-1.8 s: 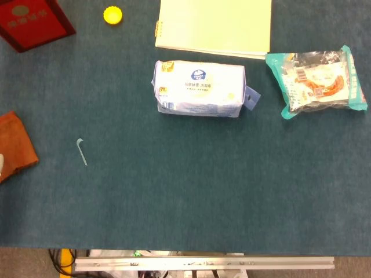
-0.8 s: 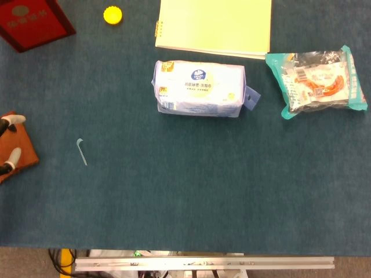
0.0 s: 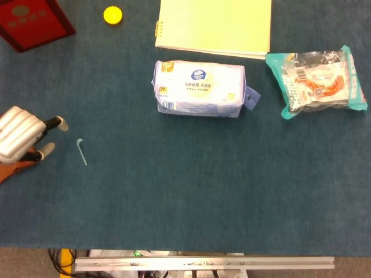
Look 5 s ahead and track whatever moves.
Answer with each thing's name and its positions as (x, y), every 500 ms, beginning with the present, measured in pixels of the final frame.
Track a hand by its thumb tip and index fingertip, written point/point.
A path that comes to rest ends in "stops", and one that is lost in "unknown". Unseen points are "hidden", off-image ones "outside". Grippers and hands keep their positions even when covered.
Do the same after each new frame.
light blue sticky label: (81, 152) (81, 152) (81, 152) (81, 152) (81, 152) (81, 152) (81, 152) (81, 152) (81, 153) (84, 153) (78, 134)
left robot hand: (53, 144)/(66, 129) (65, 154)/(76, 143) (75, 159)/(85, 150) (80, 159)/(90, 151) (81, 160)/(90, 152) (80, 161)/(86, 155) (82, 161)/(84, 156) (84, 161)/(84, 157) (86, 160)/(84, 157) (90, 157)/(88, 153) (85, 138)/(81, 136)

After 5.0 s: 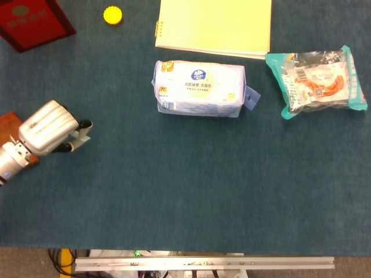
light blue sticky label: (78, 134) (104, 114) (131, 103) (157, 93) (177, 94) (184, 89) (177, 92) (177, 92) (177, 92) (176, 93) (183, 92)
left robot hand: (85, 138)/(81, 136) (110, 119)/(107, 116) (138, 108)/(136, 105) (165, 97)/(162, 94) (185, 97)/(183, 94) (194, 92)/(191, 89) (188, 94)/(185, 91) (188, 94)/(185, 92) (188, 92)/(187, 87) (188, 94)/(209, 48) (195, 93)/(216, 46)

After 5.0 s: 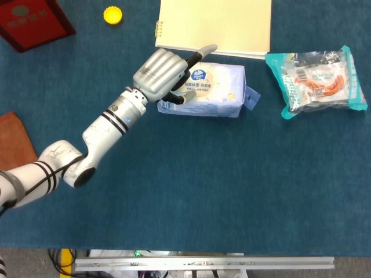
light blue sticky label: (183, 92) (176, 86) (177, 93) (176, 96) stops
left robot hand: (195, 93)/(216, 46) (188, 86)/(205, 38) (187, 95)/(204, 43) (185, 101)/(204, 47) (183, 101)/(201, 47) (183, 104)/(201, 50) (182, 106)/(200, 50) (162, 96)/(172, 32) (113, 91)/(112, 25) (75, 92)/(68, 30) (61, 98)/(54, 40)
right robot hand: outside outside outside outside outside outside outside outside (354, 108)/(338, 89) (326, 107)/(302, 86) (281, 104)/(253, 87)

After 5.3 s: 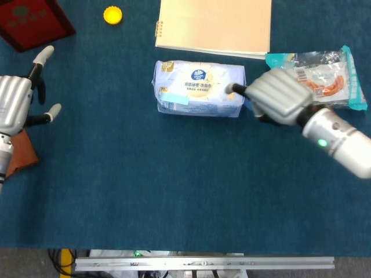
left robot hand: (60, 105)/(52, 47) (56, 106)/(46, 49) (48, 106)/(36, 49) (48, 104)/(35, 46) (47, 104)/(33, 46) (45, 104)/(31, 46) (46, 103)/(32, 46) (47, 103)/(34, 46) (48, 103)/(34, 46) (47, 103)/(32, 46) (44, 103)/(30, 46)
right robot hand: (254, 103)/(227, 90) (210, 109)/(188, 103) (189, 105)/(169, 99) (184, 101)/(164, 94) (177, 103)/(159, 96) (174, 103)/(156, 97) (176, 104)/(158, 97) (181, 103)/(163, 97) (183, 105)/(165, 98) (178, 105)/(160, 100) (173, 105)/(158, 102)

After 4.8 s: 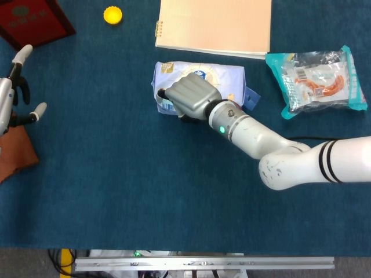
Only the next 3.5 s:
left robot hand: (45, 104)/(31, 46) (43, 103)/(28, 45) (44, 103)/(29, 46) (43, 104)/(28, 46) (42, 104)/(27, 46) (42, 104)/(26, 46) (38, 103)/(22, 45) (33, 102)/(17, 43)
right robot hand: (175, 105)/(159, 101) (171, 104)/(157, 102) (173, 99)/(158, 95) (174, 96)/(158, 91) (173, 98)/(155, 91) (179, 96)/(159, 87) (233, 82)/(210, 60) (301, 65)/(275, 30)

